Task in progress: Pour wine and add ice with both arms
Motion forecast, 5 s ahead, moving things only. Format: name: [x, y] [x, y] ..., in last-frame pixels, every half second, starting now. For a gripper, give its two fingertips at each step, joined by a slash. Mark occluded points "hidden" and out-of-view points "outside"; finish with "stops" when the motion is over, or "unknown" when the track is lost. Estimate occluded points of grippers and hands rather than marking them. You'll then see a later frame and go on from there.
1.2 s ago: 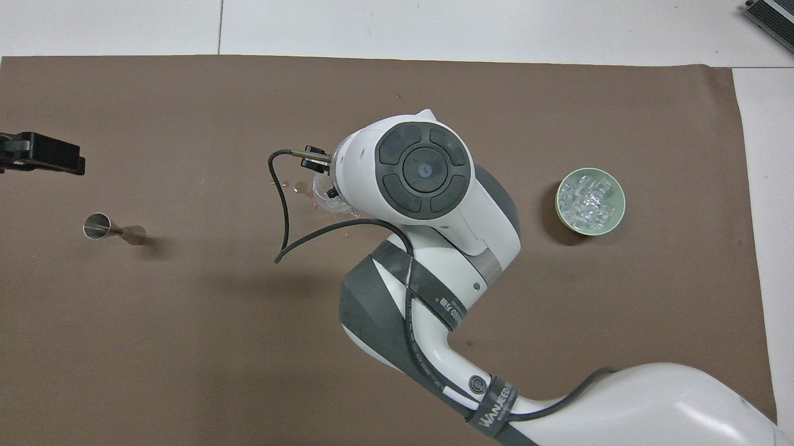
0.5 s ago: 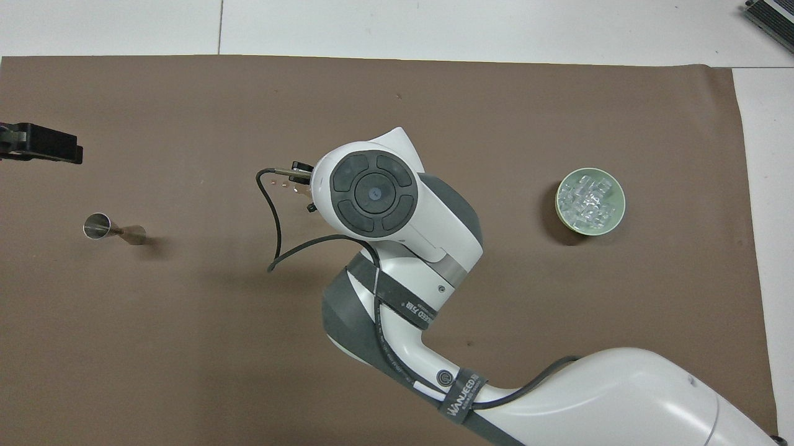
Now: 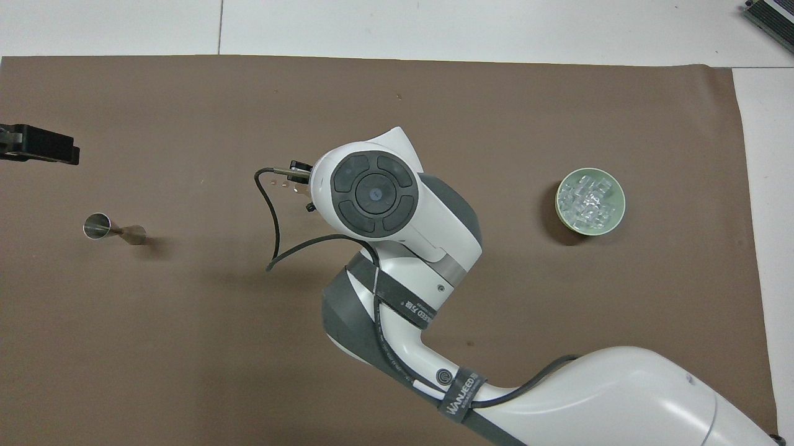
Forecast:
robot's right gripper: [340, 183]/[322, 178] [340, 183]/[322, 178] [343, 183]/[318, 176] [355, 174]/[302, 159] [425, 133]/[368, 117] [515, 112]/[456, 96] [615, 115]/[551, 98] [700, 144]/[630, 129] [769, 174]/[694, 161] outside/[729, 195] outside/[730, 202]

